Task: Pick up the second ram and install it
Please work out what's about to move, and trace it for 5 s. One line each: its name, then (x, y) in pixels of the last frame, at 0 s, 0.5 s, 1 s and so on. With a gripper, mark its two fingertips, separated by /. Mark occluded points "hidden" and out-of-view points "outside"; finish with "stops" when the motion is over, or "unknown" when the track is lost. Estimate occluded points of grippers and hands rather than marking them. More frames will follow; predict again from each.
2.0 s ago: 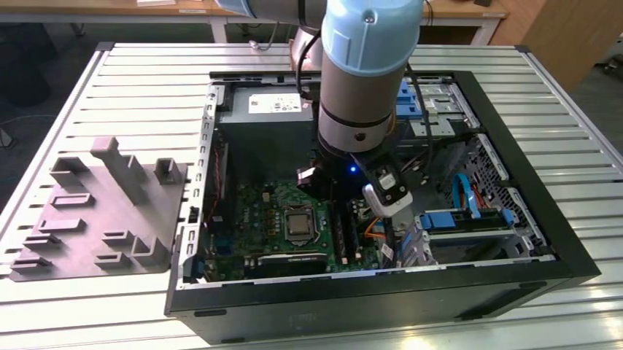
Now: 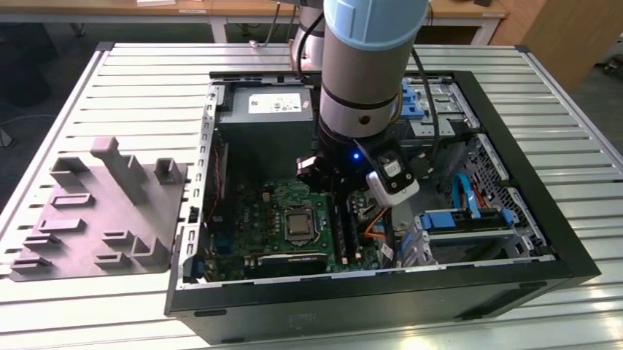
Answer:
gripper: (361, 206)/(354, 206) (358, 206)/(357, 206) (358, 206)/(357, 206) (358, 206)/(357, 206) (358, 206)/(357, 206) (357, 204)/(357, 204) (356, 198)/(356, 198) (356, 193)/(355, 193) (355, 189)/(355, 189) stops

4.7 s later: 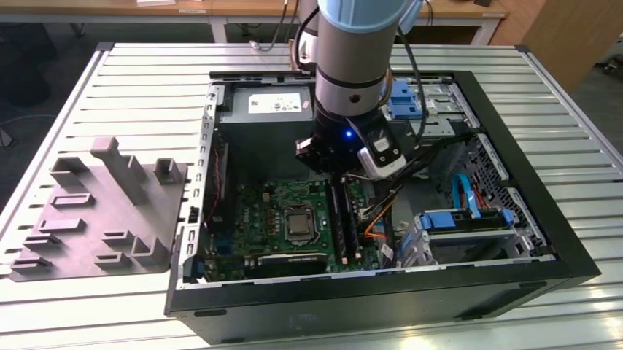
gripper: (354, 187)/(353, 187) (353, 187)/(353, 187) (353, 188)/(352, 188) (353, 189)/(352, 189) (352, 190)/(352, 190) (353, 189)/(352, 189) (354, 185)/(353, 185) (354, 187)/(354, 187) (355, 195)/(355, 195) (356, 204)/(356, 204) (358, 212)/(357, 212)

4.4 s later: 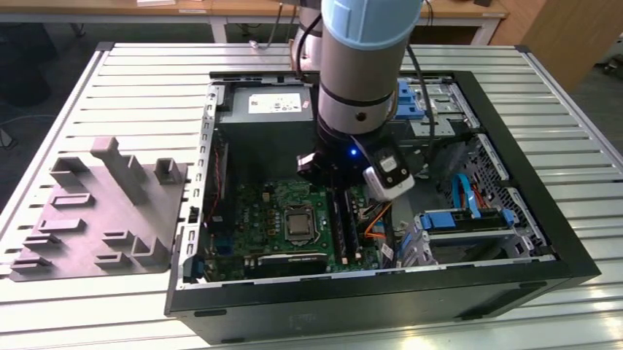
gripper: (356, 202)/(356, 202) (357, 211)/(357, 211) (358, 219)/(358, 219) (359, 223)/(359, 223) (360, 227)/(359, 227) (360, 230)/(360, 230) (360, 234)/(360, 234) stops

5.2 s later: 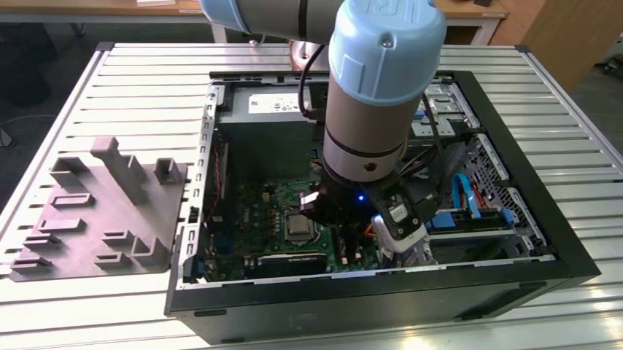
gripper: (360, 237)/(359, 237) (359, 237)/(359, 237) (359, 238)/(359, 238) (359, 238)/(359, 238) (359, 238)/(359, 238) (360, 236)/(359, 236) (362, 231)/(361, 231) (362, 231)/(361, 231) (361, 225)/(360, 225) (360, 218)/(359, 218) (360, 215)/(359, 215)

